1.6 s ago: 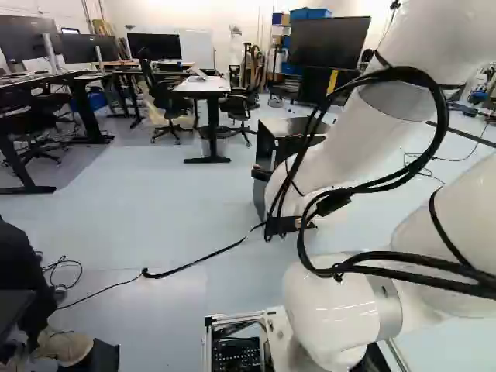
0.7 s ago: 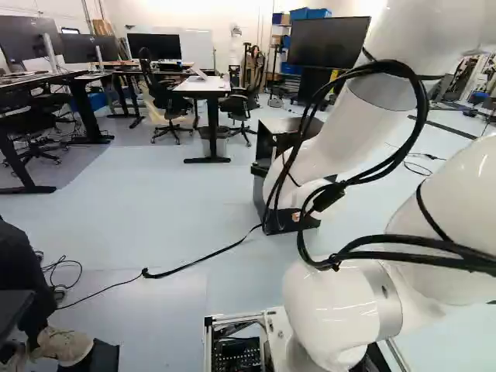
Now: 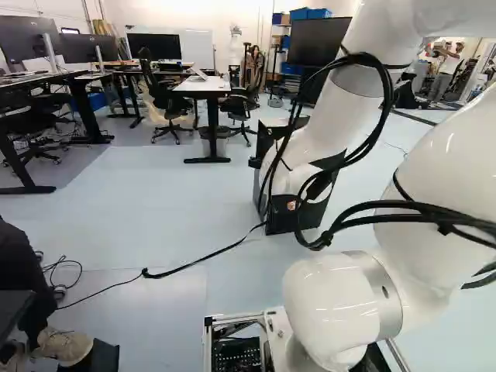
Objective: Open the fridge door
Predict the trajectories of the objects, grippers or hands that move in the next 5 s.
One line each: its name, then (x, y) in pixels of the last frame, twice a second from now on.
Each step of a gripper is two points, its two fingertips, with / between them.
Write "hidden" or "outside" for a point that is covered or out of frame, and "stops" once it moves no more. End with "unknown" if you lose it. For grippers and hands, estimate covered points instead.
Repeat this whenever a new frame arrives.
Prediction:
robot gripper: (282, 132)/(280, 164) (281, 129)/(279, 160) (280, 126)/(277, 156) (279, 123)/(277, 152) (279, 121)/(277, 149) (279, 119)/(277, 148) (279, 119)/(277, 147) (279, 120)/(277, 148) (280, 122)/(278, 148) stops

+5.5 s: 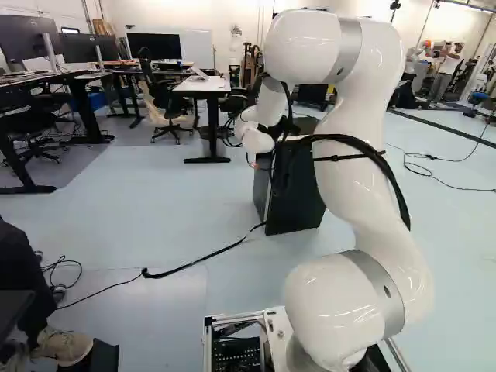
black mini fridge door: (302, 184) (302, 184) (302, 184) (302, 184) (302, 184) (302, 184) (302, 184) (302, 184) (302, 184) (305, 188) (313, 195)
robot gripper: (282, 126)/(280, 151) (284, 129)/(282, 154) (285, 130)/(282, 155) (285, 132)/(283, 156) (286, 133)/(284, 157) (287, 135)/(284, 158) (287, 136)/(284, 159) (288, 137)/(285, 160) (289, 138)/(287, 160) (298, 142)/(295, 165) (316, 153)/(313, 175)

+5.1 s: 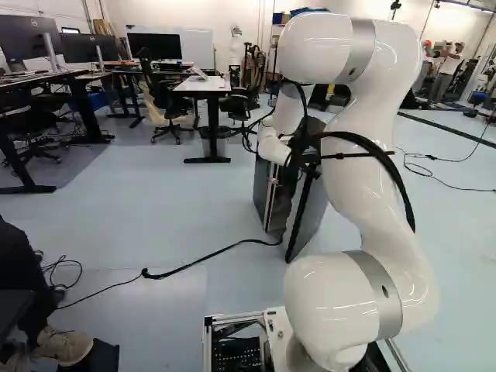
black mini fridge door: (315, 196) (318, 198) (321, 200) (324, 202) (326, 203) (329, 203) (334, 206) (342, 208) (349, 209) (354, 210) (357, 210)
black cable: (172, 272) (173, 272) (175, 272) (176, 272) (177, 272) (178, 273) (181, 275) (186, 278) (192, 283) (197, 289) (198, 291)
robot gripper: (320, 155)/(317, 177) (325, 157)/(321, 181) (330, 159)/(326, 184) (335, 161)/(330, 188) (339, 161)/(335, 188) (344, 161)/(339, 188) (353, 161)/(348, 188) (365, 162)/(359, 188) (377, 162)/(370, 188) (384, 163)/(378, 189) (384, 161)/(377, 187)

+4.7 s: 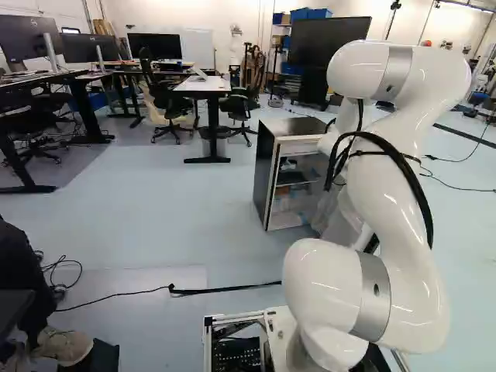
robot gripper: (387, 163)/(381, 189) (382, 160)/(375, 186) (374, 157)/(367, 184) (365, 155)/(360, 184) (361, 154)/(356, 184) (360, 154)/(355, 184) (360, 153)/(354, 184) (360, 149)/(354, 183) (358, 143)/(352, 177) (344, 133)/(339, 168) (319, 129)/(315, 164)

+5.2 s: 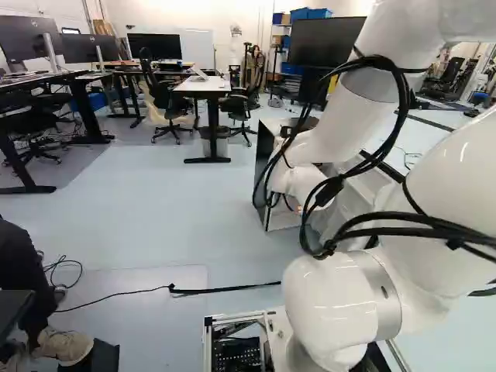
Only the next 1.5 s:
robot gripper: (308, 129)/(305, 164) (295, 136)/(292, 170) (293, 138)/(290, 172) (291, 139)/(288, 174)

